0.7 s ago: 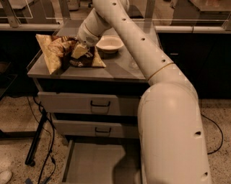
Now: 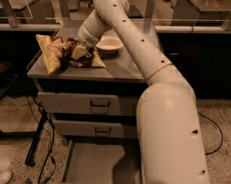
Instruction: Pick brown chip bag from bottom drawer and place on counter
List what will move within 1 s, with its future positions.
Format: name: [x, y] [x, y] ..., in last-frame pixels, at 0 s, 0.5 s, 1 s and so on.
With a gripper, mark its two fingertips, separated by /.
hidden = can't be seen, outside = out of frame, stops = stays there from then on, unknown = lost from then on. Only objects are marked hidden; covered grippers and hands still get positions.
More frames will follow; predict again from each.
robot gripper: [72, 61]/[69, 54] [72, 62]/[69, 55] [73, 65]/[70, 60]

